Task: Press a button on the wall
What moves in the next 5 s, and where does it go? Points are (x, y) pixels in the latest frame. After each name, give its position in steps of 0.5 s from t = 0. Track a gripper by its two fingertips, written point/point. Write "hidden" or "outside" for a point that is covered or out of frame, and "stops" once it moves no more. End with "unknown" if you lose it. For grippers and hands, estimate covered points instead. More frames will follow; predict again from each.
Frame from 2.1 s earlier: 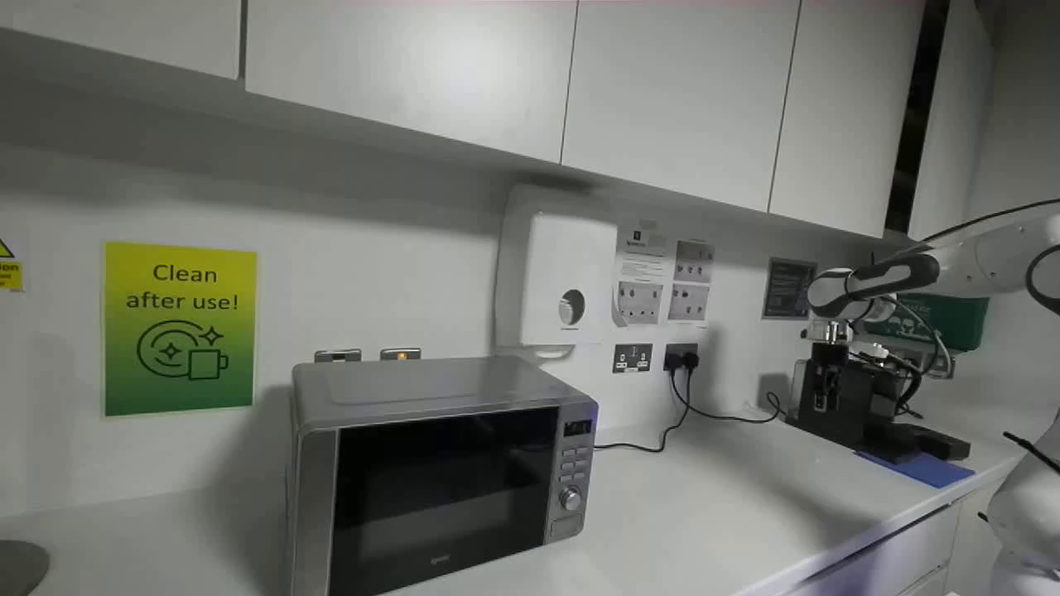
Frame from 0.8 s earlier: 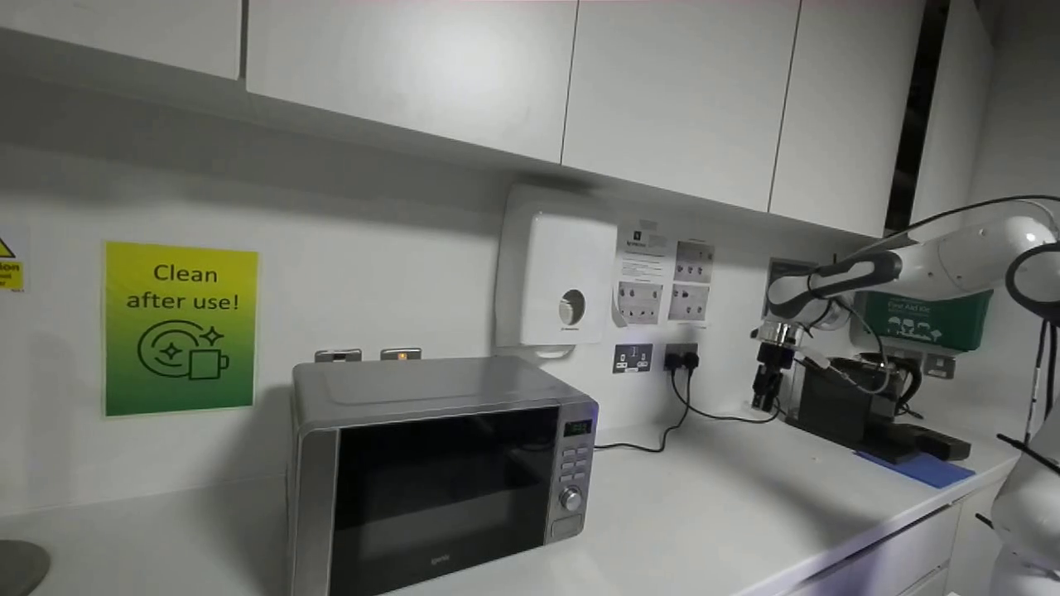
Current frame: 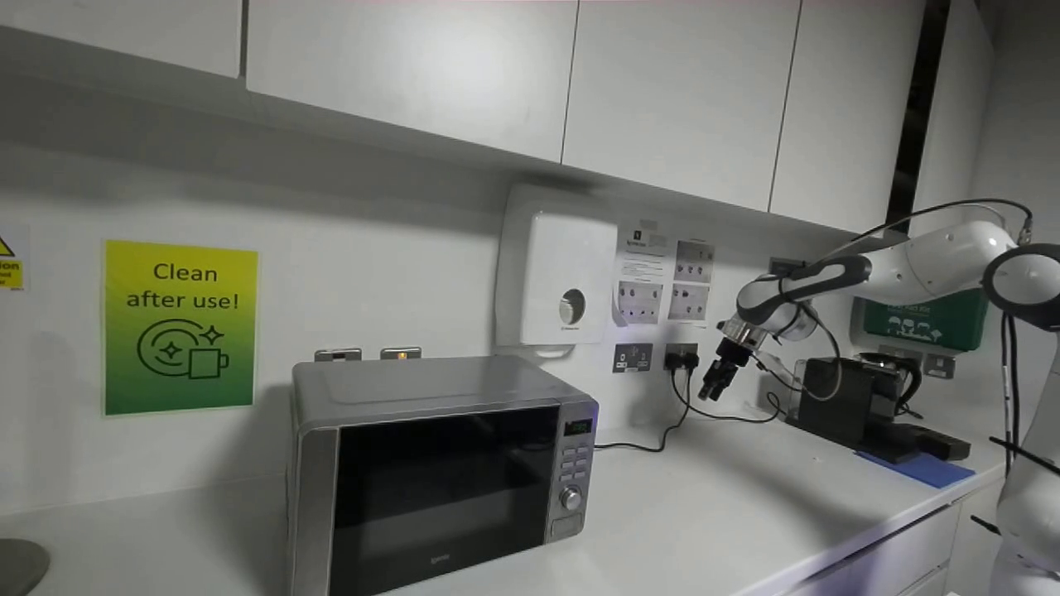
gripper: (712, 399)/(701, 399) (687, 377)/(675, 376) (680, 374)/(667, 373) (679, 374)/(667, 374) (674, 372)/(661, 370) (667, 362)/(655, 362) (661, 362)/(652, 365) (654, 365)/(650, 366) (648, 353)/(647, 353) stops

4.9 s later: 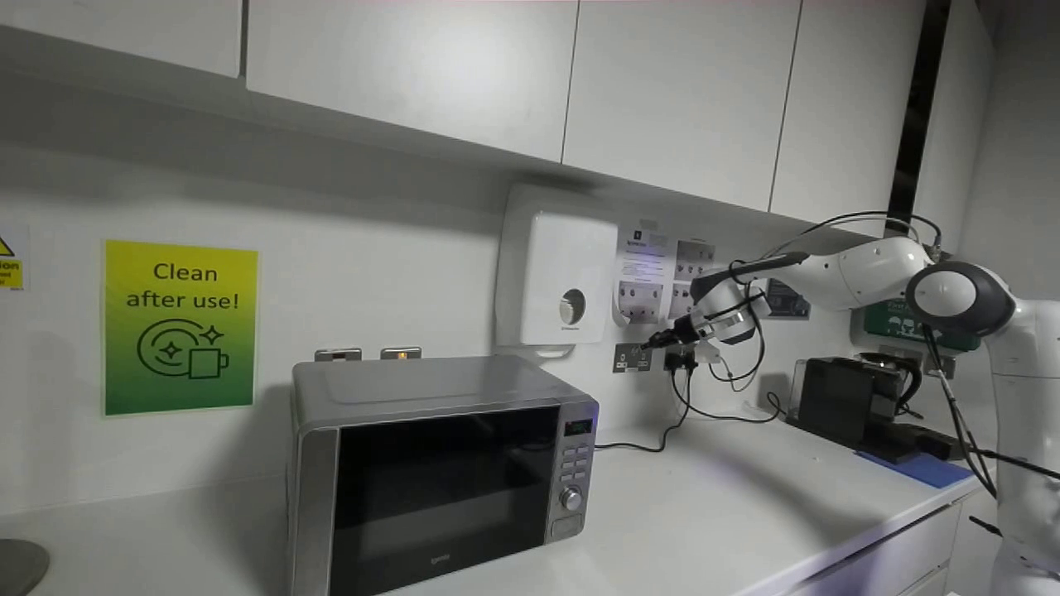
gripper: (641, 350)/(641, 350) (639, 350)/(639, 350) (639, 348)/(638, 347) (639, 351)/(639, 351) (638, 354)/(638, 354) (636, 351)/(636, 351) (636, 350)/(636, 350) (636, 350)/(636, 350) (637, 350)/(636, 350) (649, 353)/(649, 353) (672, 372)/(672, 372)

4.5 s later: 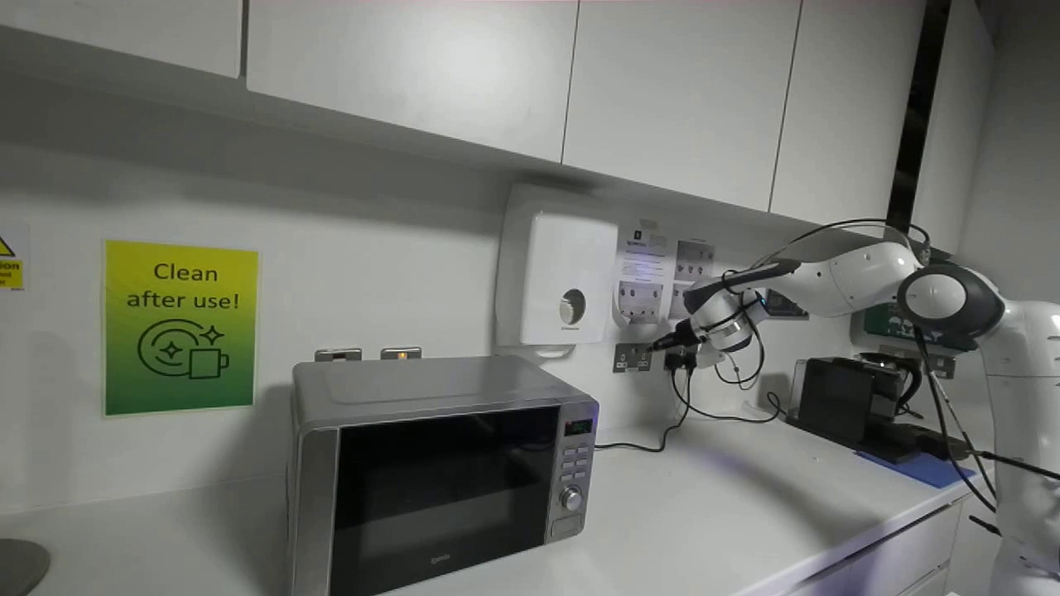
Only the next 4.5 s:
gripper: (647, 352)/(647, 352) (671, 371)/(671, 371) (689, 375)/(689, 375) (703, 373)/(703, 373) (705, 376)/(705, 377) (713, 379)/(713, 379) (728, 380)/(728, 380) (742, 379)/(742, 379) (754, 380)/(754, 380) (761, 382)/(762, 384)

